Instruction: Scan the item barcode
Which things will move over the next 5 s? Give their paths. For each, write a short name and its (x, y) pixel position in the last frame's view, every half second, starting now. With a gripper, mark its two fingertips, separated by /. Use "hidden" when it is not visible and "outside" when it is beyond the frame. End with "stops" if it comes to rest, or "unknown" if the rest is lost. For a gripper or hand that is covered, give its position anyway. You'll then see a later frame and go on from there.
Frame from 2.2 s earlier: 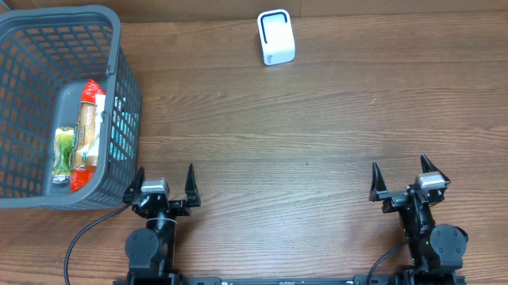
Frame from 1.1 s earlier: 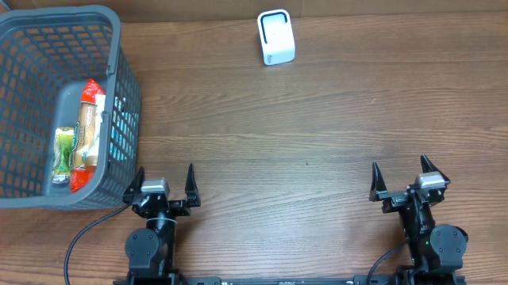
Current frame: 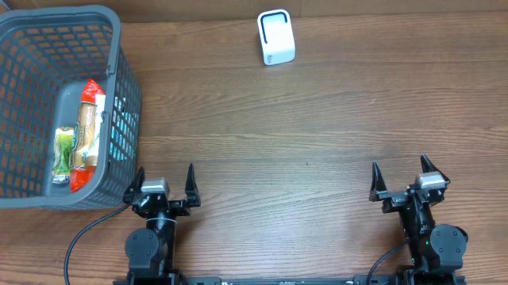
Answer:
robot's left gripper: (144, 170)/(186, 167) (144, 170)/(186, 167) (144, 170)/(186, 167) (144, 170)/(186, 167) (144, 170)/(186, 167) (144, 170)/(186, 167) (144, 170)/(186, 167) (144, 170)/(186, 167) (146, 169)/(188, 167) (150, 167)/(193, 168) (127, 109)/(181, 113)

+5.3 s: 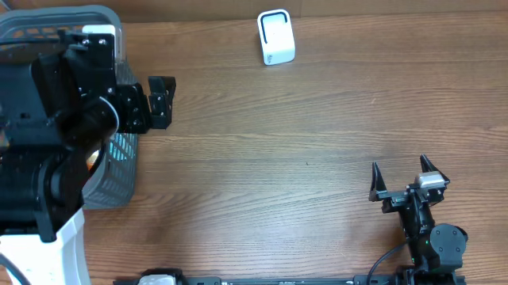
white tube with gold cap: (98, 130) (98, 130) (98, 130) (98, 130) (98, 130) (97, 130) (96, 130) (82, 108) (78, 86) (119, 85) (218, 115)
robot's left gripper: (111, 82)/(169, 81) (111, 76)/(167, 73) (23, 104)/(72, 76) (38, 101)/(75, 80) (64, 123)/(93, 108) (78, 132)/(104, 121) (103, 135)/(106, 134) (97, 127)/(97, 127) (45, 81)/(46, 81) (141, 82)/(142, 82) (242, 118)/(242, 118)

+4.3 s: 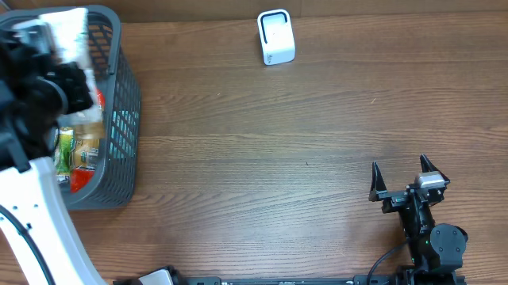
white tube with gold cap: (79, 73) (179, 103) (261, 127) (251, 148) stops
robot's left gripper: (83, 77)/(83, 77) (215, 102)/(215, 102) (258, 125)/(259, 125) (248, 147)/(249, 147) (239, 143)/(257, 143) (179, 62)/(213, 58) (15, 95)/(39, 76) (57, 117)/(78, 103) (89, 128)/(111, 118) (105, 136)/(127, 127) (121, 133)/(122, 133)

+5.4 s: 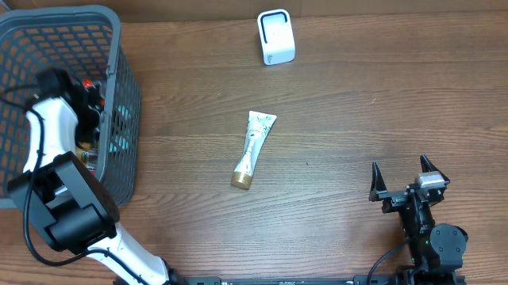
teal packet: (115, 129) (119, 96) (122, 63) (178, 101) (213, 140) (233, 146) (228, 146) stops
robot's left gripper: (116, 128)/(117, 127) (57, 62)/(59, 61) (124, 62)/(126, 62) (203, 106)/(204, 106) (213, 141)/(214, 141) (228, 140)/(244, 141) (221, 100)/(241, 102) (101, 53)/(143, 46) (28, 103)/(62, 82) (49, 112)/(79, 95) (58, 118)/(88, 108)

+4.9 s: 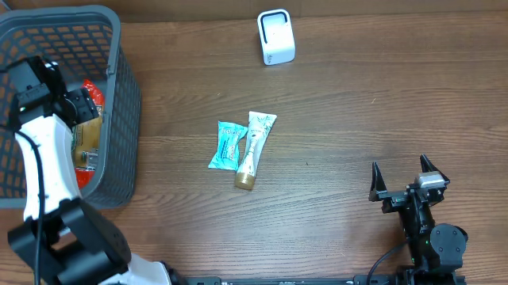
spaghetti pack with orange ends: (87, 135) (89, 135) (90, 134) (74, 113) (89, 84) (170, 95) (202, 113) (209, 130) (208, 137) stops
robot's left gripper: (54, 117)/(85, 106) (77, 132)/(104, 124) (89, 130)/(91, 129) (69, 95)/(72, 94) (73, 71)/(77, 70) (193, 87)/(197, 87) (206, 98)/(209, 98) (207, 115)/(209, 114) (201, 118)/(204, 118) (194, 117)/(207, 116) (98, 47)/(130, 38)

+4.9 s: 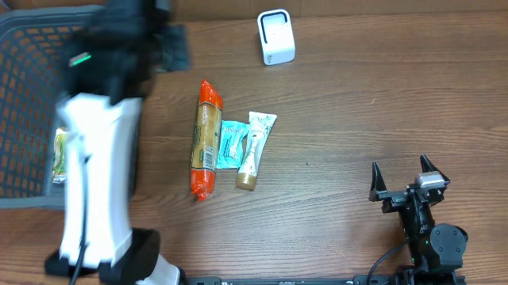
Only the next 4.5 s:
small green packet: (63, 155) (63, 155) (63, 155) (63, 155) (66, 155) (72, 154) (76, 152) (83, 142) (91, 127) (93, 123)
robot's left gripper: (146, 48)/(174, 43) outside/(6, 91) (32, 133)/(56, 113) (38, 145)/(68, 130) (55, 156)/(83, 144) (67, 155)/(79, 151) (70, 153)/(70, 153) (66, 120)/(66, 120) (46, 111)/(67, 100) (86, 130)/(104, 122)

